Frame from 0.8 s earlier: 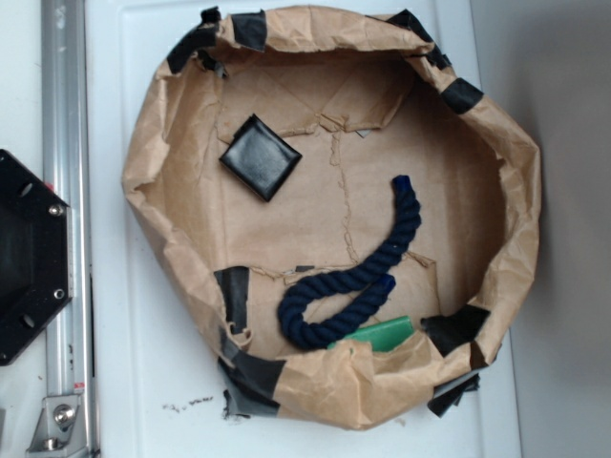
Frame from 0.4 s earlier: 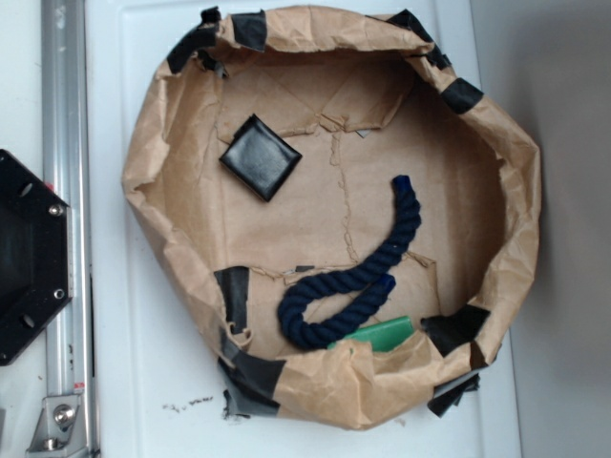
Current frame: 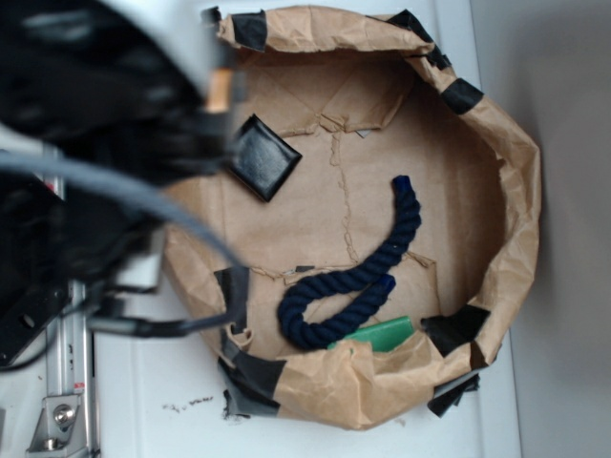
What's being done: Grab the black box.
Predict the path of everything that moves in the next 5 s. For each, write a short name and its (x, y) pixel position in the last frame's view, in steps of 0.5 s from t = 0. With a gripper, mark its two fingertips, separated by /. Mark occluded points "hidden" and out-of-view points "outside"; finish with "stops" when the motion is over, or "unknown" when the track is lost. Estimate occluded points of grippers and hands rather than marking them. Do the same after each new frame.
black box: (261, 158) hidden hidden hidden hidden hidden hidden hidden (240, 174) hidden hidden
robot's right gripper: (179, 132)/(163, 265) (324, 101)/(277, 198) (318, 123)/(262, 198) (320, 122)/(264, 196) (329, 169)/(273, 226) (322, 173)/(264, 226) (298, 167)/(241, 225) (285, 130)/(228, 197) (281, 126)/(229, 191) (292, 181)/(243, 242) (301, 185)/(260, 243)

